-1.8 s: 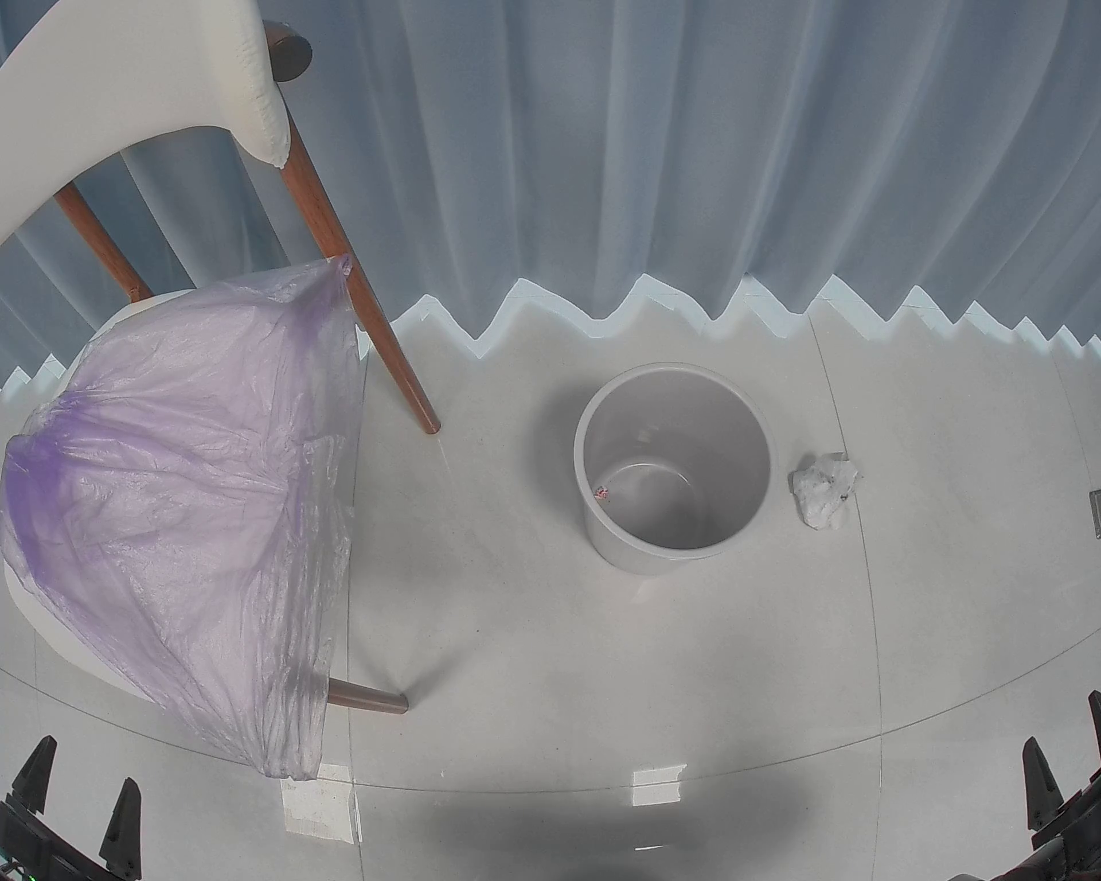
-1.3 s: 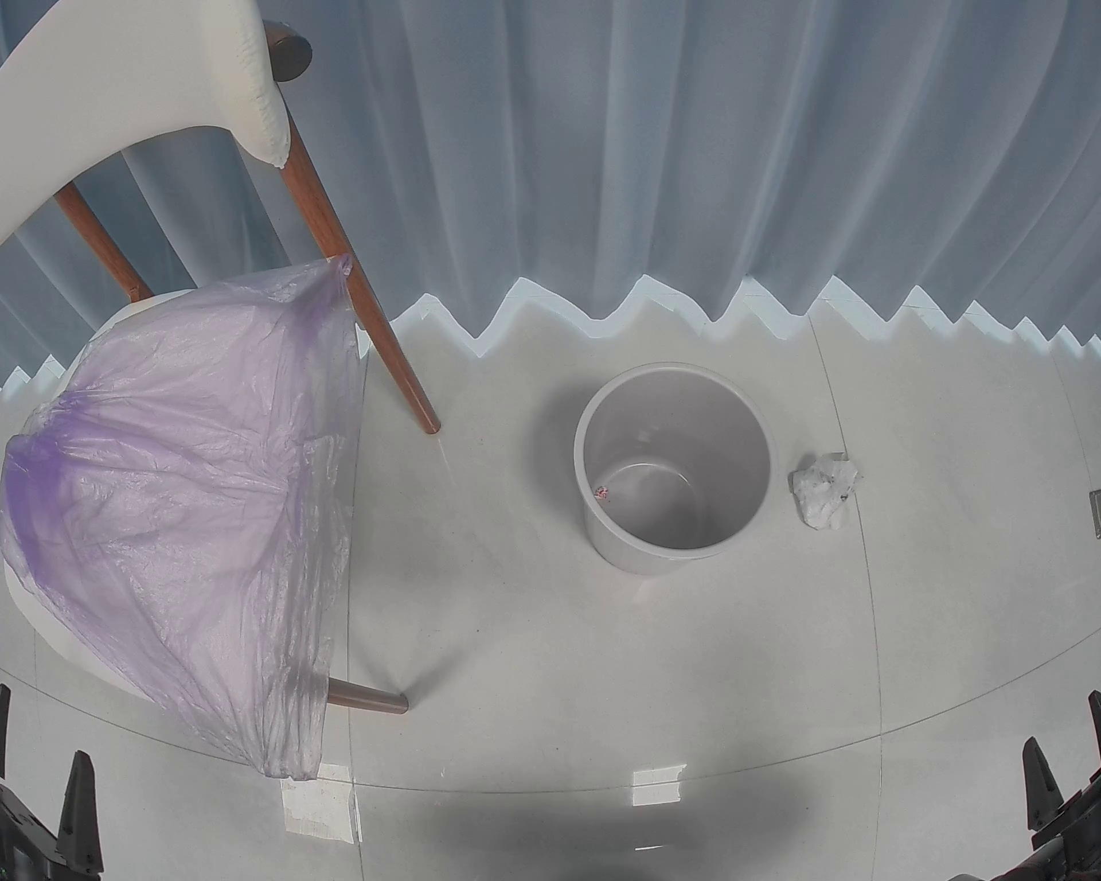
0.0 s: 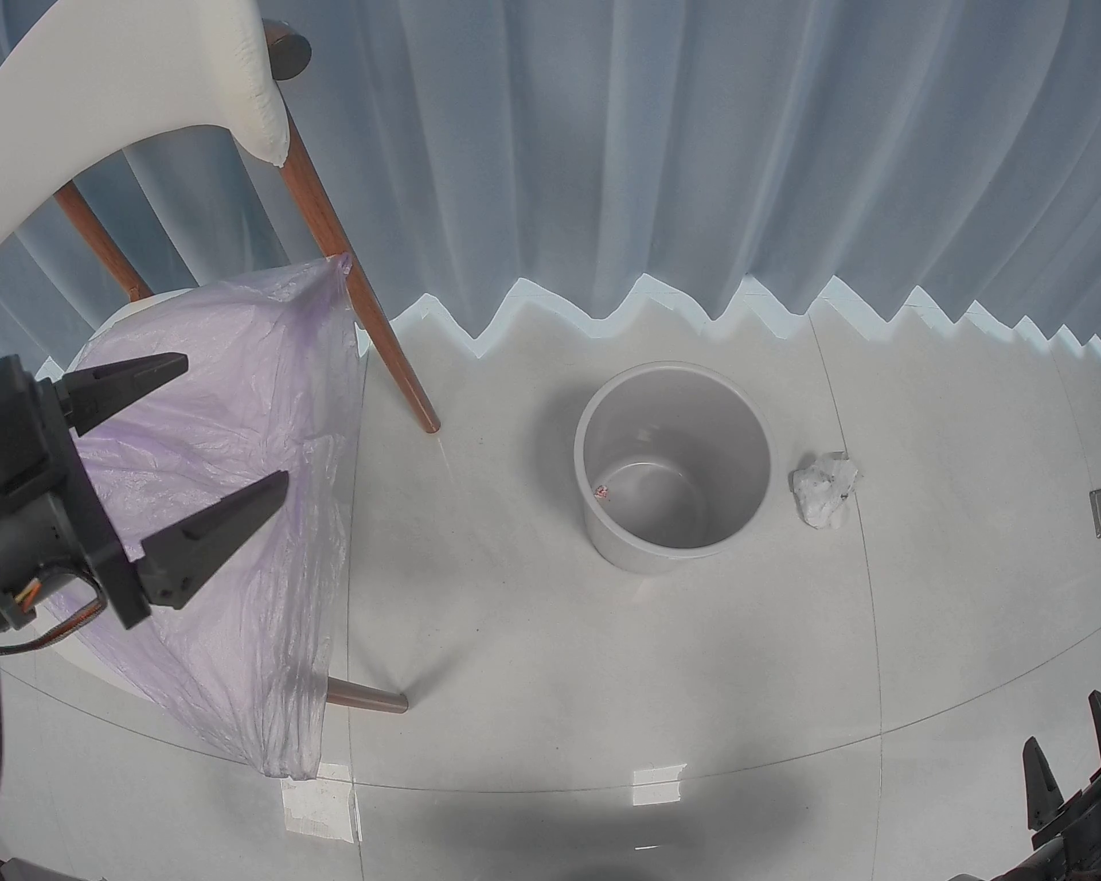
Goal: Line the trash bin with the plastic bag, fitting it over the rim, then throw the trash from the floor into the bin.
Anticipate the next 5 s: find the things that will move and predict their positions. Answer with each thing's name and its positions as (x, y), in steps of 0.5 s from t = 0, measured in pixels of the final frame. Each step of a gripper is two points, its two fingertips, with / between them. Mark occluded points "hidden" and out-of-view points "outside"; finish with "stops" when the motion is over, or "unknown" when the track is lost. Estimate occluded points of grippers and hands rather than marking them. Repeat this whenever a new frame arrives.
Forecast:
purple plastic bag: (203, 496) (203, 496) (203, 496) (203, 496) (203, 496) (203, 496) (204, 494) (208, 489) (244, 479) (332, 446) (422, 423)
robot's left gripper: (184, 362)/(278, 479) (216, 393)/(347, 500) (177, 413)/(294, 524) (262, 441)/(371, 541) (269, 417)/(367, 500) (262, 430)/(343, 513) (290, 474)/(297, 481) (289, 450)/(294, 455) (264, 302)/(271, 307) (398, 221)/(408, 226) (450, 285)/(459, 291)

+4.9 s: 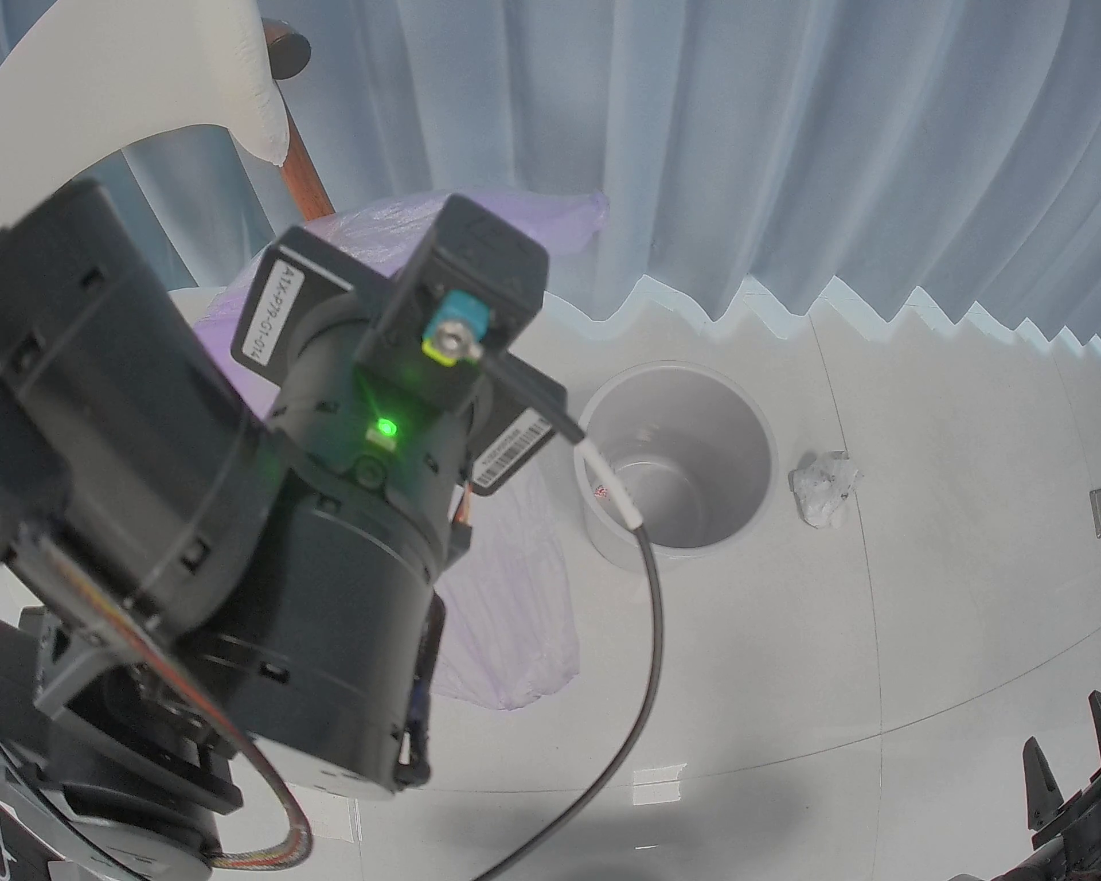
purple plastic bag: (413, 415) (459, 456) (595, 492) (693, 502) (729, 493) (765, 484) (765, 464) (711, 444) (642, 399) (633, 408) (547, 458)
robot's left gripper: (441, 259)/(450, 264) (535, 322)/(543, 328) (678, 309)/(687, 314) (852, 284)/(861, 289) (849, 327)/(856, 331) (755, 345)/(761, 349) (713, 328)/(718, 332) (653, 285)/(659, 288) (613, 249)/(619, 251) (597, 272)/(603, 274) (593, 298)/(599, 300)

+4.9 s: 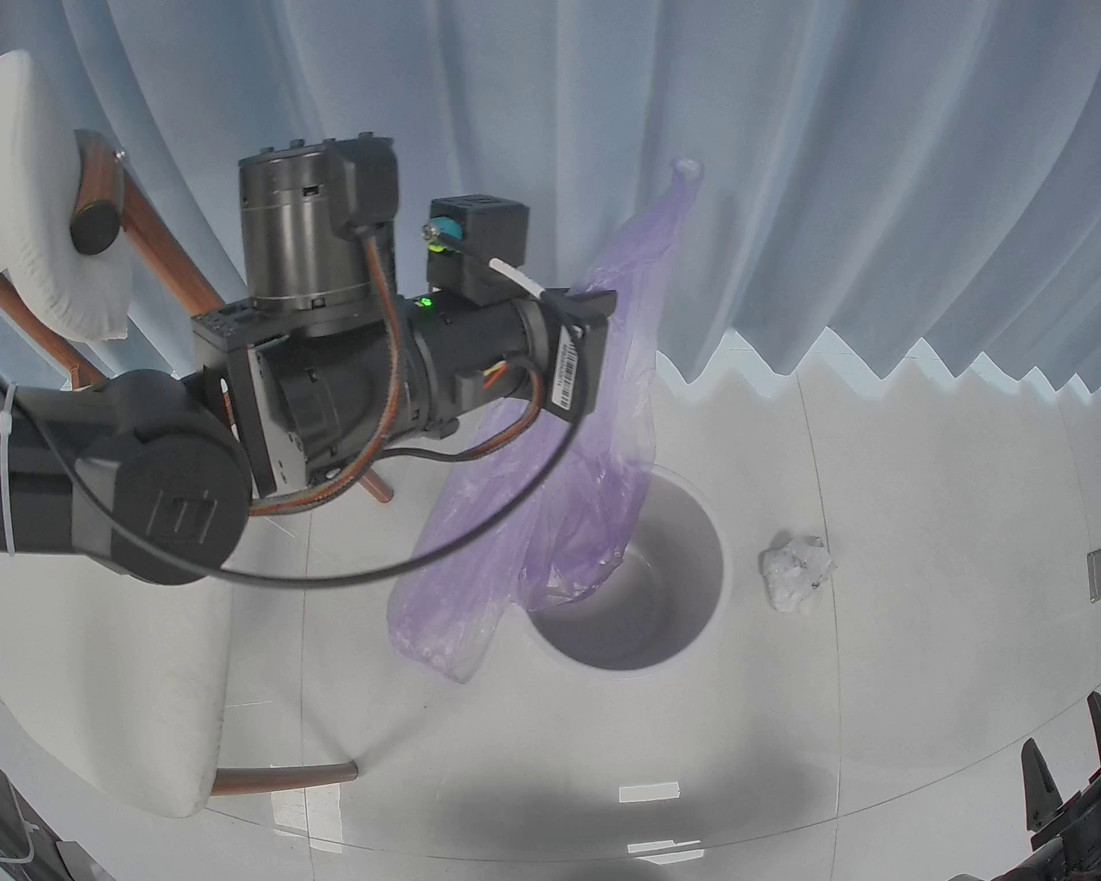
purple plastic bag: (556, 453) (494, 496) (461, 526) (459, 540) (437, 535) (434, 576) (445, 592) (451, 594) (455, 594) (454, 594) (447, 588)
robot's left gripper: (597, 296)/(603, 298) (563, 373)/(569, 375) (488, 343)/(494, 343) (384, 412)/(389, 411) (411, 443)/(416, 442) (377, 576)/(382, 577) (390, 578)/(395, 579) (412, 557)/(417, 559) (416, 585)/(420, 586) (421, 577)/(426, 579) (403, 542)/(408, 544)
robot's right gripper: (1032, 742)/(1091, 700) (1032, 742)/(1091, 700) (1032, 742)/(1091, 700) (1032, 742)/(1091, 700) (1032, 742)/(1091, 700) (1032, 742)/(1091, 700) (1032, 742)/(1091, 700) (1031, 743)/(1091, 700) (1081, 695)/outside outside (887, 498)/(903, 515)

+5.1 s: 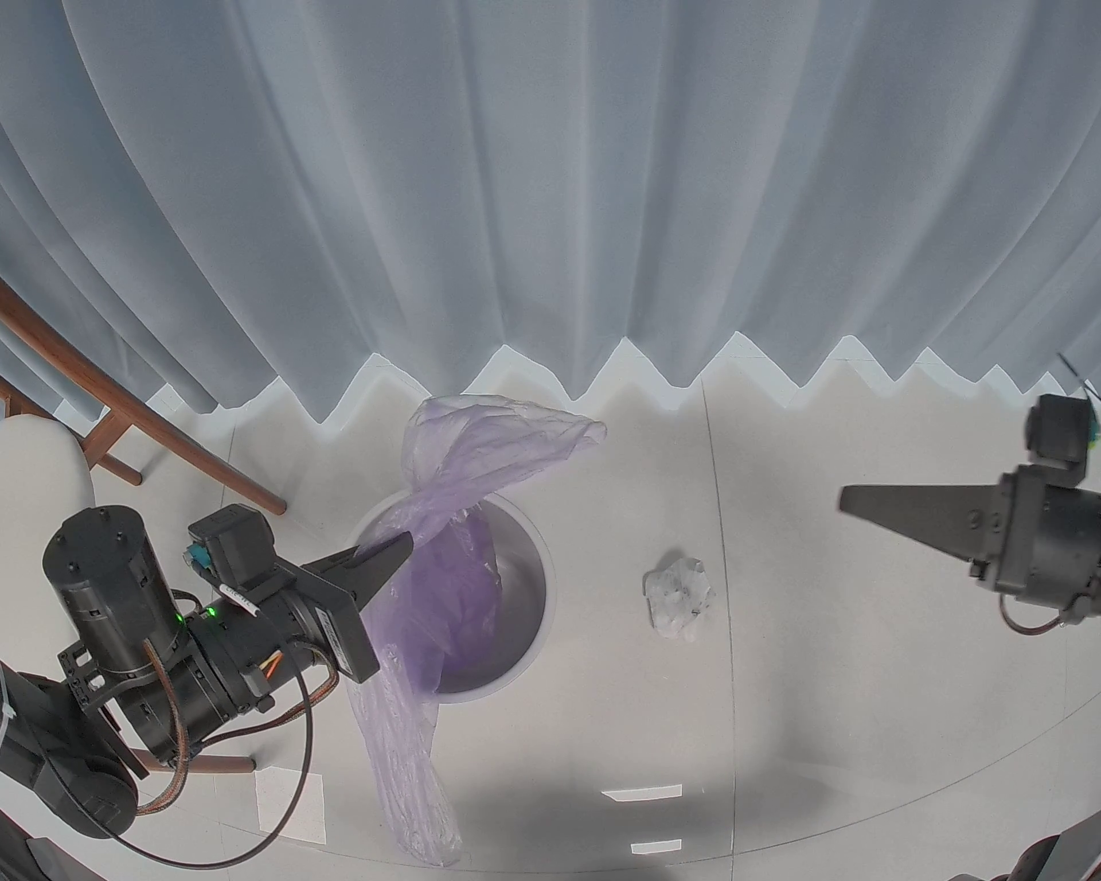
purple plastic bag: (446, 587) (449, 585) (466, 590) (472, 595) (477, 595) (485, 594) (490, 594) (497, 596) (503, 603) (501, 607) (501, 613)
robot's left gripper: (402, 540)/(407, 541) (414, 542)/(419, 543) (445, 570)/(450, 572) (446, 582)/(451, 584) (437, 615)/(442, 617) (447, 641)/(452, 644) (451, 656)/(456, 659) (465, 650)/(470, 653) (478, 668)/(482, 671) (434, 628)/(531, 693) (412, 649)/(508, 710)
robot's right gripper: (846, 507)/(874, 523) (641, 609)/(716, 598) (565, 582)/(645, 581) (548, 597)/(626, 604) (559, 552)/(636, 565) (563, 524)/(638, 541) (566, 506)/(641, 525) (548, 514)/(623, 531) (579, 524)/(584, 525) (579, 529)/(584, 530) (580, 533)/(584, 534)

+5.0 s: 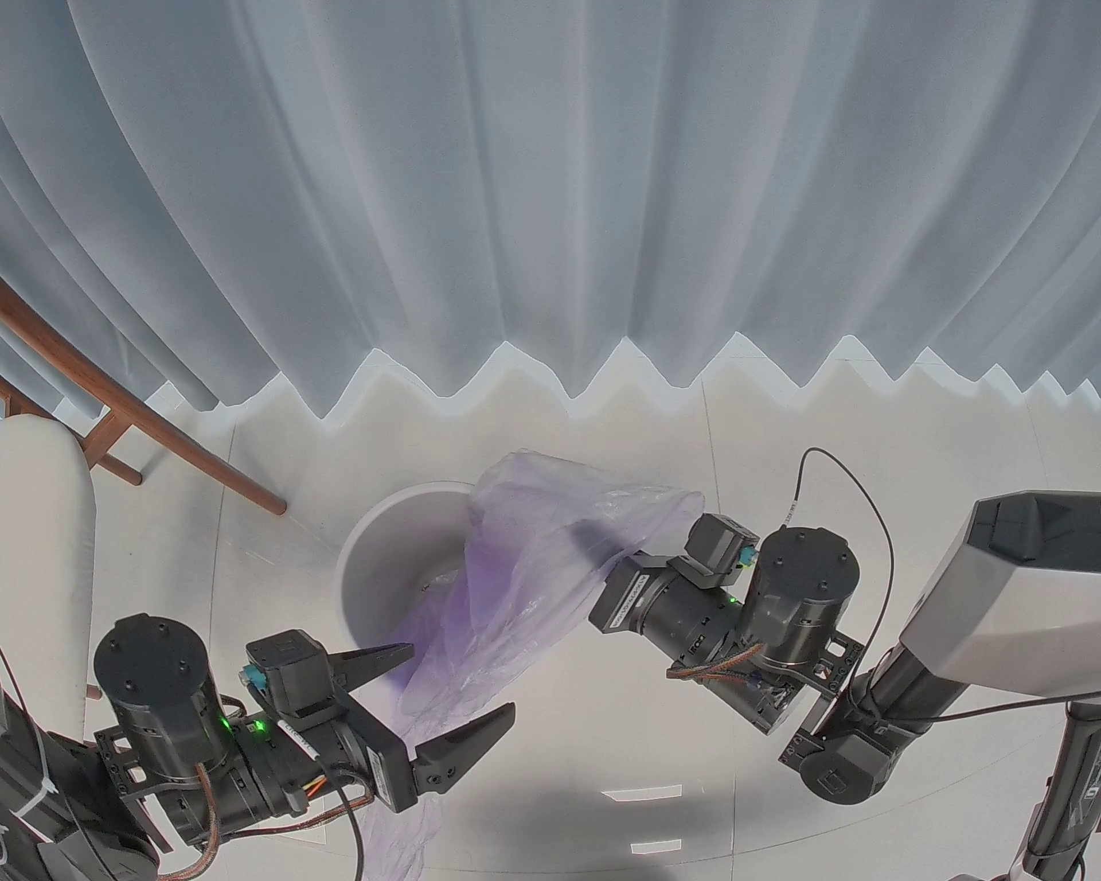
purple plastic bag: (501, 613) (494, 612) (487, 611) (465, 607) (423, 588) (421, 571) (428, 568) (435, 565) (439, 563) (435, 562) (430, 561)
robot's left gripper: (412, 649)/(508, 710) (452, 663)/(460, 667) (404, 592)/(408, 594) (360, 540)/(364, 541) (302, 474)/(305, 474) (289, 450)/(292, 449) (315, 466)/(318, 465) (323, 449)/(326, 448) (327, 458)/(330, 457) (327, 452)/(330, 451) (324, 461)/(341, 453)
robot's right gripper: (580, 533)/(584, 534) (579, 538)/(584, 538) (588, 567)/(593, 566) (601, 568)/(606, 567) (605, 569)/(610, 568) (614, 581)/(619, 579) (620, 573)/(624, 572) (629, 530)/(633, 529) (638, 503)/(642, 503) (614, 509)/(671, 515) (562, 543)/(628, 551)

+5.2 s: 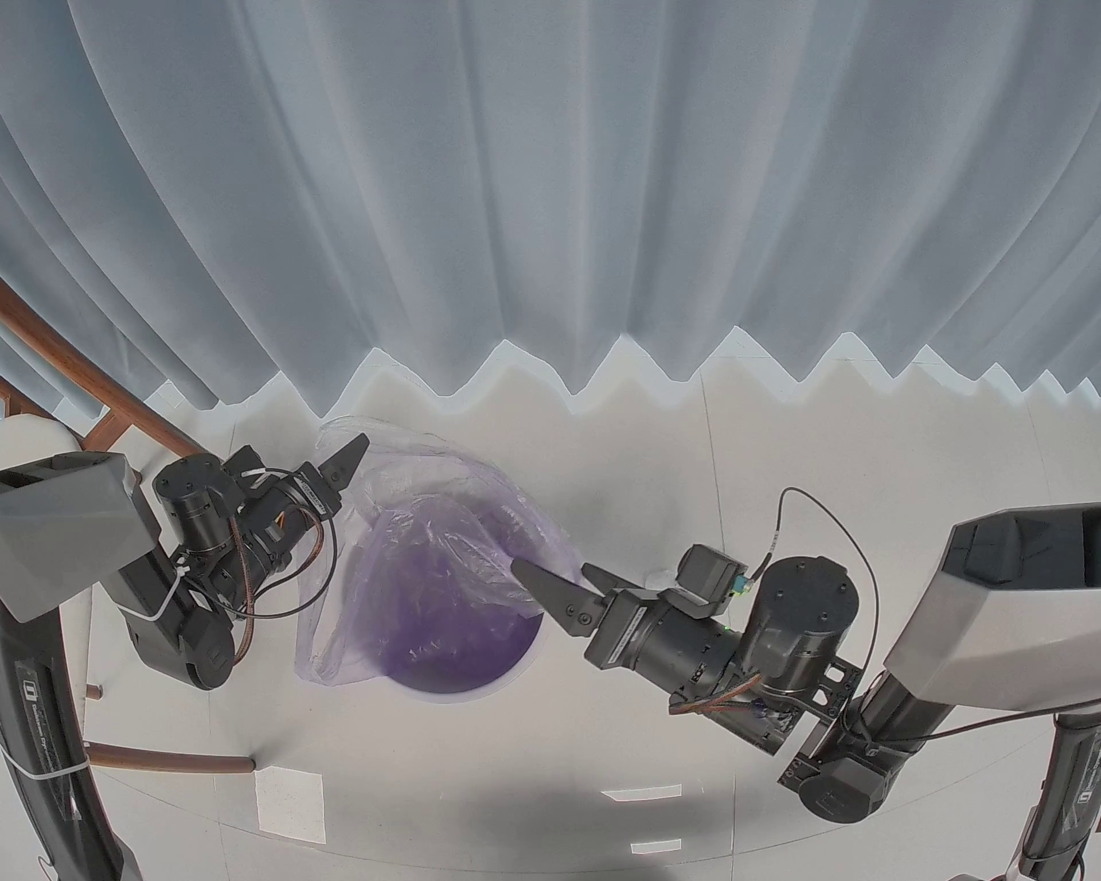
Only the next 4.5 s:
purple plastic bag: (428, 561) (421, 564) (427, 563) (429, 563) (430, 563) (430, 563) (430, 563) (430, 570) (431, 580) (432, 592)
robot's left gripper: (312, 467)/(363, 440) (312, 460)/(365, 431) (304, 437)/(358, 411) (289, 414)/(349, 407) (345, 433)/(412, 495) (359, 481)/(419, 560) (377, 496)/(432, 568) (410, 560)/(412, 563) (405, 695)/(407, 699) (435, 766)/(437, 771)
robot's right gripper: (521, 568)/(588, 576) (458, 586)/(542, 600) (518, 514)/(605, 538) (626, 550)/(709, 564) (664, 540)/(742, 548) (662, 562)/(741, 563) (659, 568)/(739, 568) (661, 556)/(740, 557) (671, 555)/(749, 555) (685, 552)/(762, 552)

